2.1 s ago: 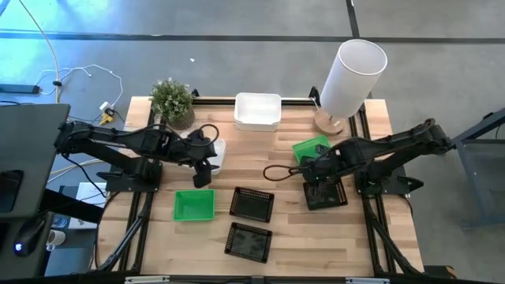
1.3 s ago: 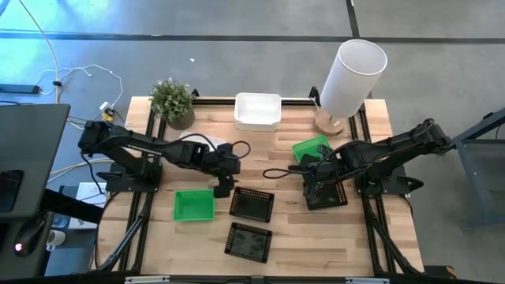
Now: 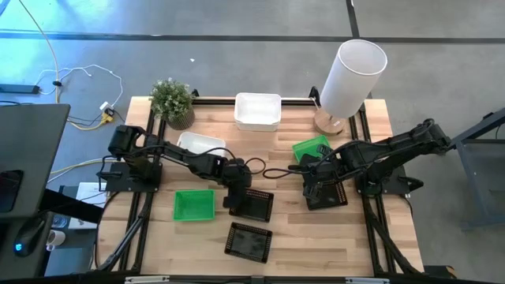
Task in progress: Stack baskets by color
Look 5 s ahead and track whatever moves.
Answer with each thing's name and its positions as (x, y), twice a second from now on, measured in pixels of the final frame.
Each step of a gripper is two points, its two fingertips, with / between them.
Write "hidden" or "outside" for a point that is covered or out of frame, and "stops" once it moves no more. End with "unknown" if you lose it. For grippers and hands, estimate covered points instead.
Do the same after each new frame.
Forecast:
black plastic basket: (252, 204) (250, 214) (249, 224) (248, 233) (249, 237) (250, 241) (251, 244) (250, 244) (249, 243) stops
robot's left gripper: (244, 186)/(244, 192) (245, 194)/(245, 194) (244, 198)/(244, 198) (237, 219)/(237, 219) (240, 226)/(240, 226) (242, 228)/(242, 228) (243, 227)/(243, 227) (245, 225)/(244, 225) (245, 223)/(243, 228) (244, 222)/(243, 224) (245, 222)/(245, 223)

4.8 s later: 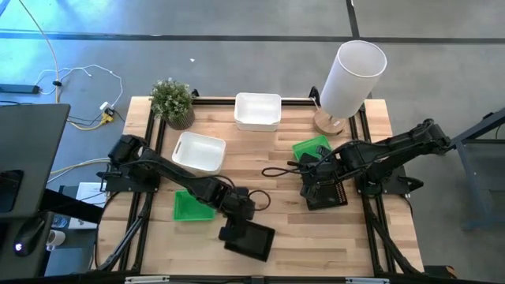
green plastic basket: (312, 151) (312, 151) (312, 151) (312, 151) (312, 151) (312, 151) (313, 151) (315, 151) (316, 153) (315, 155) (298, 155)
robot's left gripper: (244, 222)/(244, 223) (246, 220)/(245, 225) (244, 216)/(242, 223) (234, 203)/(231, 210) (215, 176)/(213, 183) (206, 168)/(205, 176) (203, 168)/(202, 175) (203, 168)/(202, 175) (203, 168)/(202, 175) (199, 166)/(199, 173) (200, 160)/(201, 167)
robot's right gripper: (301, 178)/(303, 173) (301, 179)/(303, 174) (305, 179)/(307, 173) (310, 171)/(311, 165) (311, 169)/(312, 162) (311, 168)/(311, 161) (310, 168)/(311, 160) (309, 166)/(309, 163) (309, 164)/(309, 164) (307, 166)/(307, 166) (296, 168)/(296, 168)

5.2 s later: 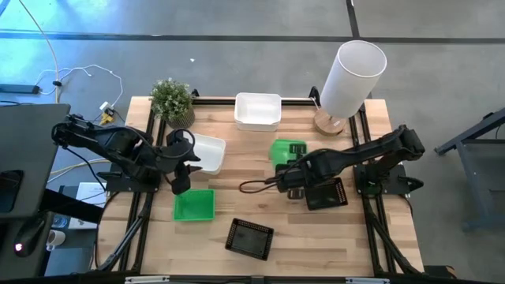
green plastic basket: (288, 155) (282, 154) (276, 153) (275, 156) (275, 165) (271, 175) (267, 181) stops
robot's left gripper: (201, 160)/(202, 167) (201, 162)/(202, 169) (201, 161)/(203, 168) (201, 161)/(203, 168) (201, 161)/(203, 168) (201, 161)/(203, 168) (201, 162)/(203, 168) (202, 159)/(203, 166) (205, 152)/(207, 164) (219, 143)/(222, 156) (237, 152)/(238, 164)
robot's right gripper: (286, 169)/(286, 169) (277, 170)/(277, 170) (276, 169)/(276, 169) (274, 173)/(274, 173) (273, 181)/(273, 181) (266, 194)/(266, 194) (261, 199)/(261, 197) (262, 198)/(261, 190) (273, 180)/(273, 172) (274, 174)/(274, 166) (288, 160)/(290, 152)

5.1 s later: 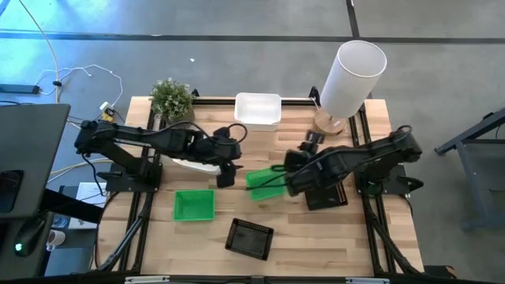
green plastic basket: (266, 184) (267, 183) (267, 183) (267, 183) (267, 183) (267, 183) (260, 185) (241, 183) (215, 185) (201, 194) (198, 198)
robot's left gripper: (241, 154)/(242, 165) (254, 155)/(255, 166) (257, 162)/(259, 172) (257, 163)/(259, 173) (258, 167)/(259, 176) (257, 171)/(258, 176) (256, 174)/(256, 174) (237, 167)/(237, 167) (208, 170)/(208, 170) (193, 185)/(193, 185) (187, 189)/(187, 189)
robot's right gripper: (295, 157)/(298, 149) (305, 159)/(309, 151) (306, 161)/(310, 154) (306, 162)/(310, 155) (306, 162)/(309, 155) (306, 164)/(309, 156) (305, 164)/(308, 157) (304, 165)/(308, 157) stops

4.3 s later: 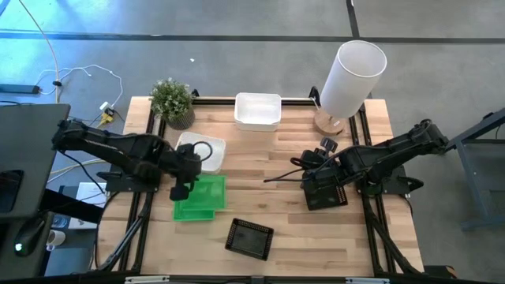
black plastic basket: (325, 193) (325, 193) (325, 193) (325, 193) (325, 193) (325, 193) (325, 193) (324, 194) (324, 194) (319, 195) (305, 195)
green plastic basket: (203, 192) (199, 196) (196, 200) (193, 204) stops
robot's left gripper: (199, 179)/(199, 179) (188, 189)/(188, 189) (187, 189)/(187, 189) (186, 191)/(186, 193) (185, 191)/(184, 199) (190, 189)/(188, 197) (192, 185)/(191, 193) (192, 184)/(191, 192) (192, 184)/(192, 192) (194, 181)/(193, 190) (197, 179)/(197, 187)
robot's right gripper: (303, 165)/(306, 158) (302, 166)/(306, 159) (301, 167)/(305, 160) (301, 168)/(305, 161) (304, 180)/(307, 173) (308, 193)/(310, 185) (320, 207)/(321, 199) (324, 210)/(324, 202) (327, 209)/(327, 206) (315, 209)/(315, 209) (301, 210)/(301, 210)

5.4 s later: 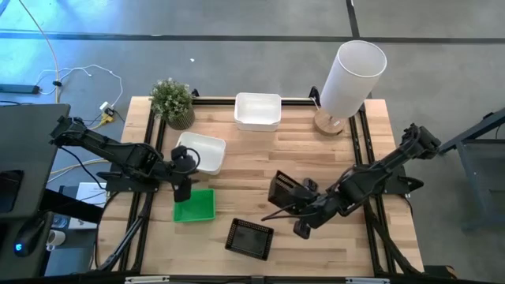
black plastic basket: (249, 239) (249, 239) (249, 239) (249, 239) (251, 237) (256, 229) (258, 225) stops
black plastic basket: (249, 239) (249, 239) (249, 239) (249, 239) (251, 237) (256, 229) (258, 225) stops
black plastic basket: (291, 193) (270, 195) (262, 213) (254, 231) (254, 230) (258, 224) stops
robot's left gripper: (198, 173)/(199, 181) (198, 171)/(200, 179) (198, 171)/(200, 179) (198, 171)/(200, 179) (198, 171)/(200, 179) (197, 171)/(199, 179) (197, 171)/(199, 179) (197, 171)/(199, 179) (197, 174)/(199, 181) (198, 172)/(198, 180) (200, 161)/(201, 169)
robot's right gripper: (287, 211)/(287, 211) (269, 213)/(269, 213) (257, 231)/(257, 231) (253, 247)/(253, 247) (253, 248)/(253, 248) (259, 238)/(259, 238) (260, 236)/(260, 236) (260, 239)/(260, 233) (260, 238)/(261, 229) (258, 209)/(258, 201) (267, 175)/(268, 167)

